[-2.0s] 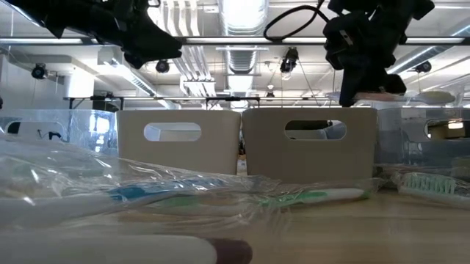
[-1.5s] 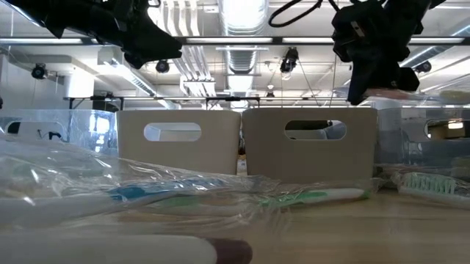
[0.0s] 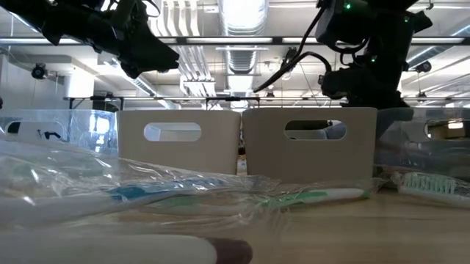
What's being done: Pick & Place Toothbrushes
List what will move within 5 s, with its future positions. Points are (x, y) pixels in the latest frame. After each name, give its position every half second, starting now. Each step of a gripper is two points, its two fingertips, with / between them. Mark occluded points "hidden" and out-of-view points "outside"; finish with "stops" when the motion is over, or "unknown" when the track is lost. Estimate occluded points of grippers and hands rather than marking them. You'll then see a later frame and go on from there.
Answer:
pink wrapped toothbrush: (420, 153) (422, 156) (422, 160) (422, 164) stops
robot's left gripper: (177, 64)/(177, 56) (177, 64)/(177, 56) (177, 64)/(177, 56) (177, 64)/(177, 56) (176, 64)/(177, 56) (178, 59)/(179, 53) (180, 23)/(183, 19) (172, 17)/(178, 18) stops
robot's right gripper: (354, 154)/(355, 154) (352, 153)/(355, 154) (350, 139)/(359, 143) (328, 76)/(337, 83) (294, 49)/(299, 51) (277, 82)/(280, 83) (267, 130)/(271, 132) (262, 142)/(267, 144) (259, 164)/(263, 165) (260, 170)/(263, 171) (262, 169)/(263, 169)

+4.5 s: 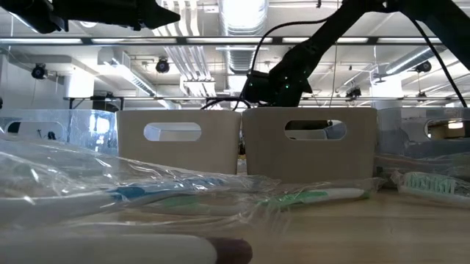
blue wrapped toothbrush: hidden hidden hidden (248, 69) (258, 64) (279, 70) (301, 88) (307, 109) (304, 125) (306, 134) (310, 150)
robot's left gripper: (172, 16)/(178, 16) (172, 17)/(178, 16) (172, 17)/(178, 17) (173, 22)/(179, 22) (174, 27)/(180, 28) stops
robot's right gripper: (260, 170)/(263, 171) (262, 169)/(263, 169) (256, 135)/(256, 135) (253, 87)/(253, 88) (261, 69)/(262, 70) (289, 68)/(290, 69) (312, 94)/(314, 95) (303, 110)/(305, 111) (301, 125)/(303, 126) (301, 137)/(303, 138) (308, 152)/(310, 153)

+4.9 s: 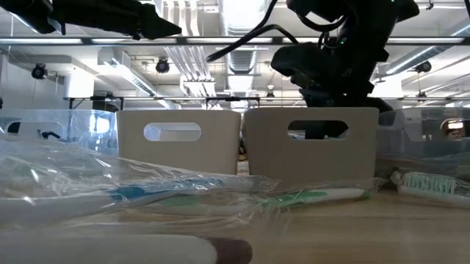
robot's right gripper: (309, 153)/(311, 153) (295, 144)/(305, 148) (309, 122)/(321, 127) (349, 112)/(350, 112) (353, 127)/(354, 127) (366, 114)/(366, 114) (326, 74)/(326, 74) (288, 77)/(288, 77) (290, 94)/(290, 94) (294, 64)/(295, 64) (293, 64)/(293, 64)

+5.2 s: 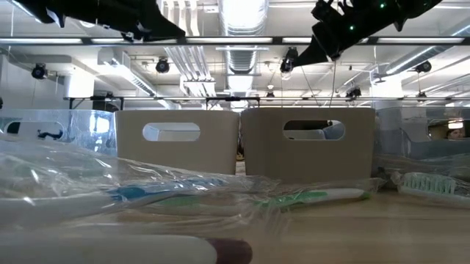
robot's left gripper: (178, 36)/(183, 34) (191, 70)/(196, 71) (204, 93)/(209, 96) (207, 107)/(212, 107) (201, 110)/(205, 110) (215, 102)/(221, 102) (209, 98)/(215, 98) stops
robot's right gripper: (293, 66)/(293, 66) (292, 70)/(292, 70) (318, 89)/(318, 89) (318, 89)/(318, 89) (323, 107)/(323, 107) (326, 135)/(323, 134) (325, 145)/(314, 140) (330, 163)/(320, 159) (331, 171)/(326, 169) (328, 166)/(327, 165) (318, 125)/(317, 124)

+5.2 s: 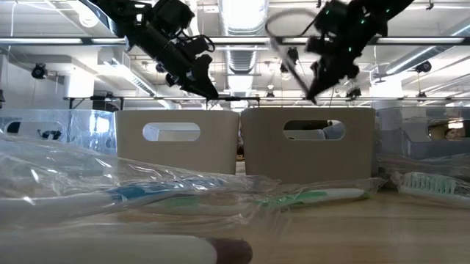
purple wrapped toothbrush: (293, 71) (286, 39) (286, 28) (286, 28) (285, 26) (271, 31) (262, 35) (262, 35) (249, 39) (232, 38) (217, 33)
robot's left gripper: (209, 94)/(214, 94) (214, 90)/(219, 89) (232, 49)/(235, 44) (251, 27)/(253, 22) (269, 29)/(272, 23) (270, 29)/(273, 23) (269, 31)/(271, 28) (270, 30)/(270, 29) (256, 40)/(257, 39) (227, 59)/(228, 58) (224, 40)/(226, 39)
robot's right gripper: (306, 99)/(306, 99) (284, 69)/(283, 69) (278, 51)/(277, 51) (277, 51)/(277, 51) (277, 50)/(277, 51) (261, 52)/(261, 53) (254, 61)/(254, 62) (255, 60)/(254, 62) (269, 68)/(267, 73) (309, 92)/(314, 93) (327, 93)/(331, 93)

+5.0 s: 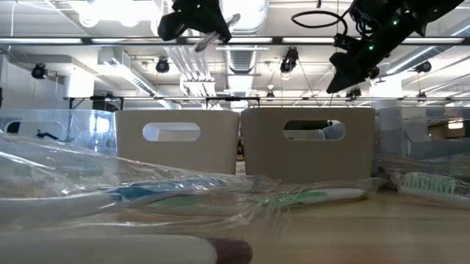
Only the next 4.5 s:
purple wrapped toothbrush: (217, 33) (210, 61) (203, 89) (194, 108) (188, 124) hidden hidden hidden hidden hidden
robot's left gripper: (224, 40)/(226, 39) (218, 64)/(220, 63) (214, 98)/(216, 97) (195, 117)/(197, 117) (190, 136)/(192, 136) (188, 148)/(191, 147) (185, 147)/(195, 145) (194, 104)/(204, 99) (201, 98)/(209, 95) (214, 100)/(221, 97)
robot's right gripper: (327, 93)/(331, 93) (327, 95)/(331, 95) (327, 96)/(331, 95) (327, 96)/(331, 96) (328, 96)/(331, 96) (328, 96)/(331, 96) (327, 96)/(331, 96) (327, 96)/(331, 96) (327, 96)/(330, 96) (319, 83)/(320, 83)

